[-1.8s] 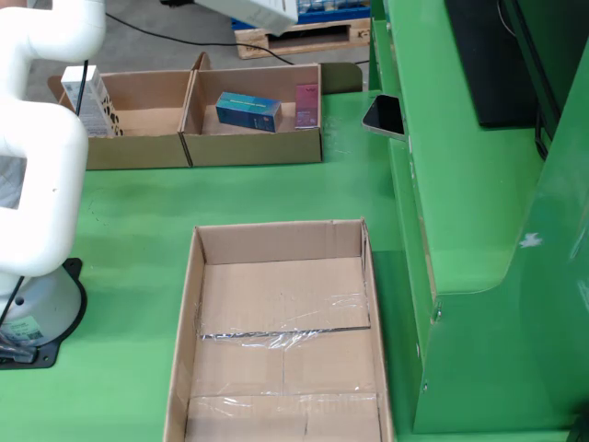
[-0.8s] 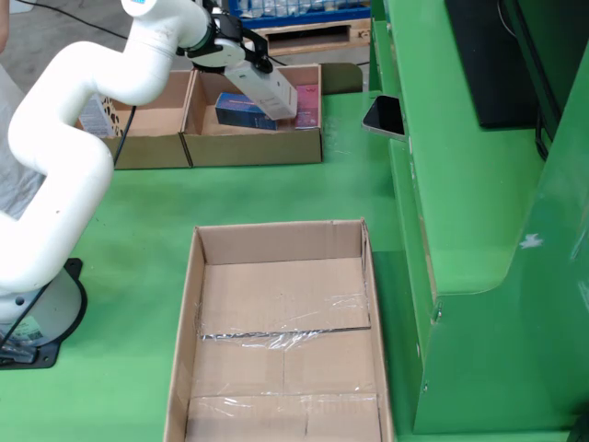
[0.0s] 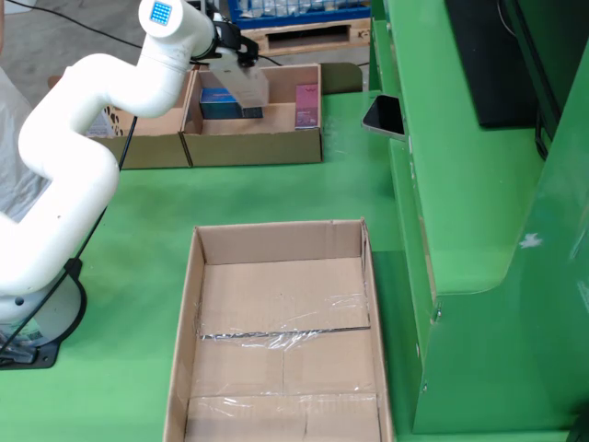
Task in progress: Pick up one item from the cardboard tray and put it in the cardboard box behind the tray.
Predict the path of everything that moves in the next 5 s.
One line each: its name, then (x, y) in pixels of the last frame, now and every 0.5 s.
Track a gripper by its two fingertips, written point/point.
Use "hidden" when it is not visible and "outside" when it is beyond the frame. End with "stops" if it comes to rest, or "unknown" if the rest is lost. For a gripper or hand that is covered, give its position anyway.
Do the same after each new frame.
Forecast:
tall white carton: (239, 78) (207, 74) (206, 74) (205, 74) (205, 74) (206, 77) (207, 82) stops
robot's right gripper: (205, 62)/(230, 62) (174, 53)/(201, 53) (167, 51)/(194, 51) (167, 51)/(194, 51) (162, 51)/(199, 51) (145, 50)/(202, 52) (138, 50)/(205, 53) stops

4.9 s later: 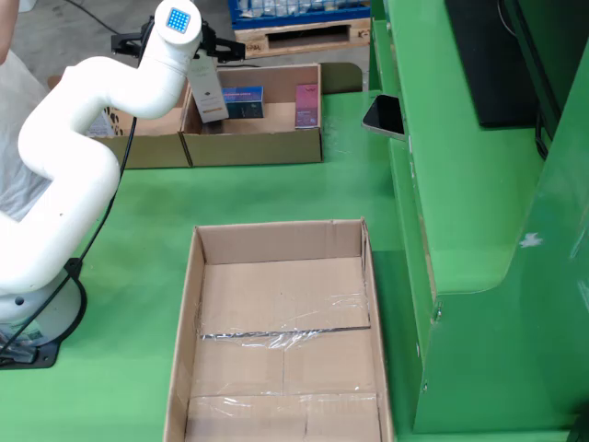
tall white carton: (206, 86) (202, 87) (212, 105) (218, 115) stops
robot's right gripper: (138, 50)/(205, 53) (121, 40)/(189, 42) (115, 19)/(186, 20) (114, 6)/(185, 6) outside outside outside outside outside outside outside

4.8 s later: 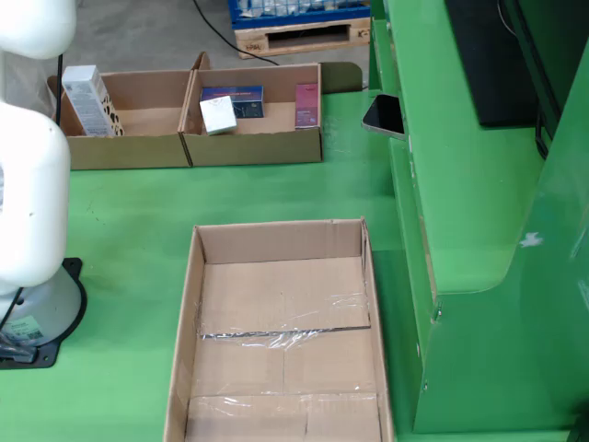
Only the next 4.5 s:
robot's right gripper: outside outside (135, 45)/(216, 33) (137, 100)/(225, 106) (137, 123)/(228, 147) (120, 100)/(211, 146) (115, 123)/(199, 189) (100, 160)/(168, 248) (71, 199)/(115, 310) (49, 221)/(77, 343)

